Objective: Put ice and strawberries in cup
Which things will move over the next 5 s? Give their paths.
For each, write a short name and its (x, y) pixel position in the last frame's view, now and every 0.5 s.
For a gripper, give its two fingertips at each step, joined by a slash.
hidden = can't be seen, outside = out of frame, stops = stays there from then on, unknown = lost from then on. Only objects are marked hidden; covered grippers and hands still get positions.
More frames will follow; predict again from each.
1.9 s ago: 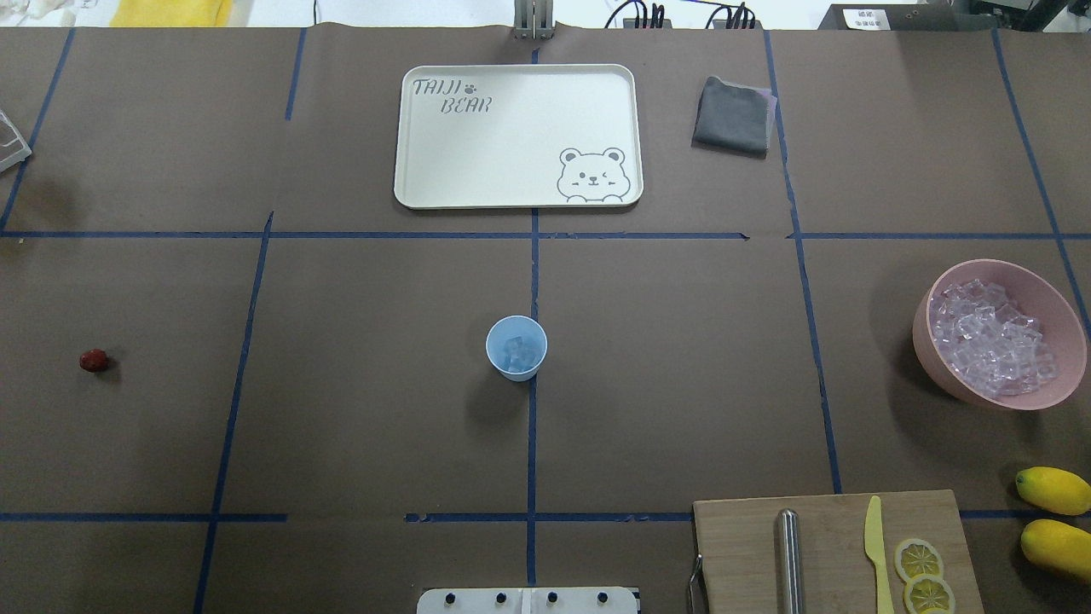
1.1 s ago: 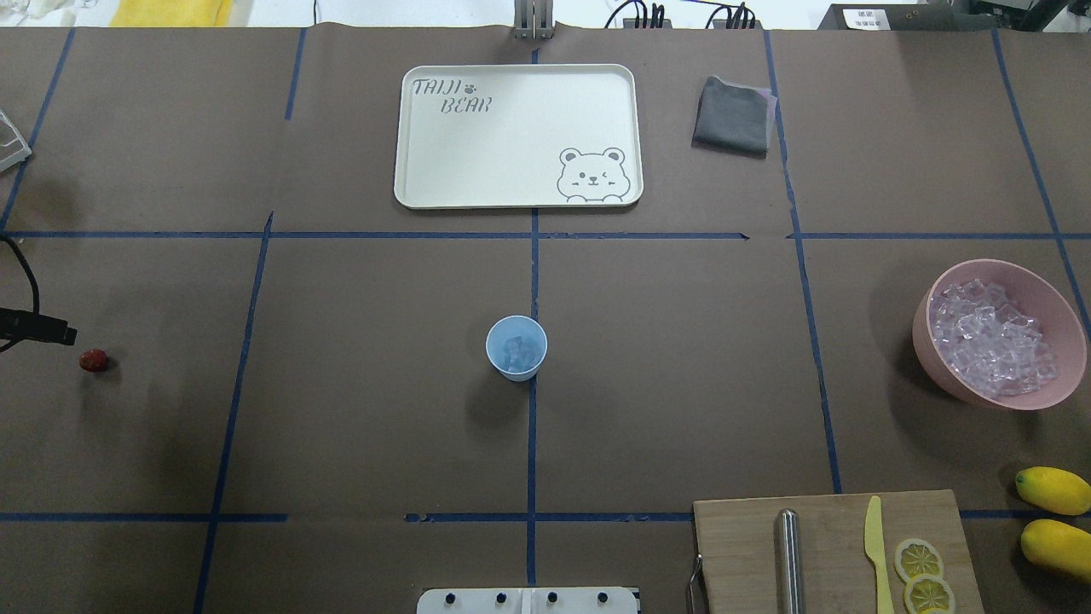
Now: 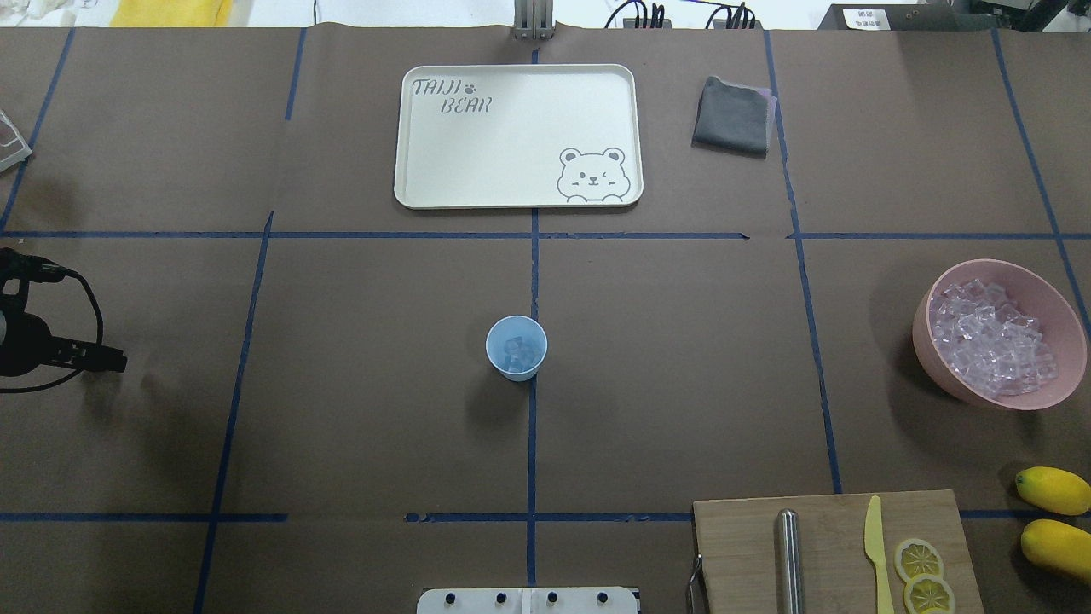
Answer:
red strawberry: hidden hidden hidden hidden hidden hidden (292, 316) (370, 314) (451, 318) (506, 345) (510, 362)
black robot gripper: (121, 368)/(124, 356) (114, 367)/(117, 356) (106, 362)/(110, 351) (98, 355)/(102, 343) (97, 343)/(102, 331) (159, 304)/(164, 290) (286, 321)/(291, 307) (376, 321)/(379, 305) (453, 324)/(455, 308) (506, 349)/(506, 334) (515, 349)/(515, 327)

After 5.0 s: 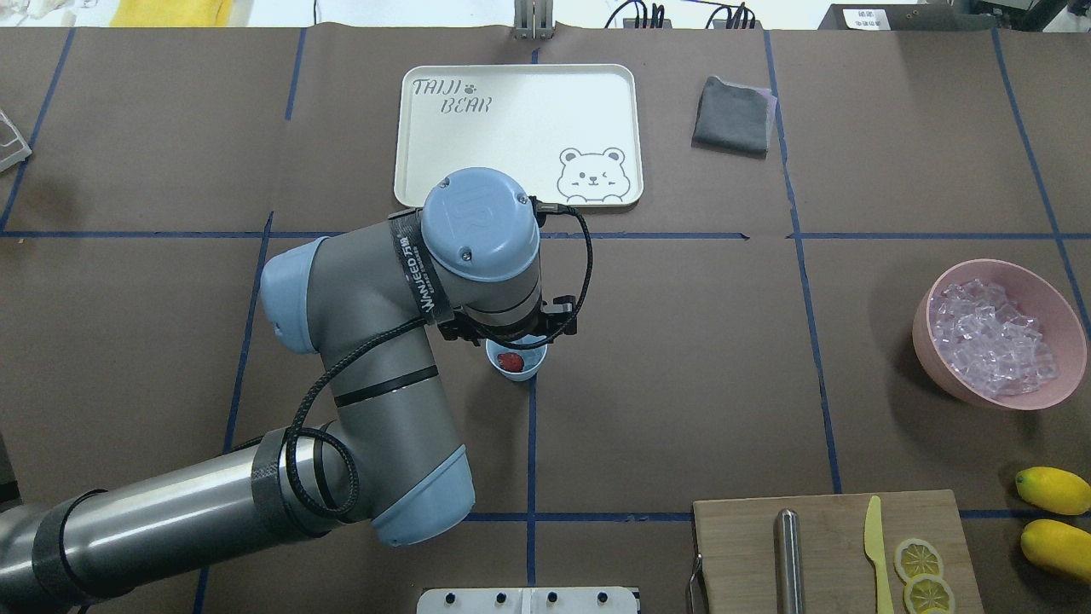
black robot gripper: (515, 350)/(515, 327) (486, 327)/(487, 306) (338, 279)/(348, 254) (123, 244)/(130, 217) outside outside outside outside outside outside outside

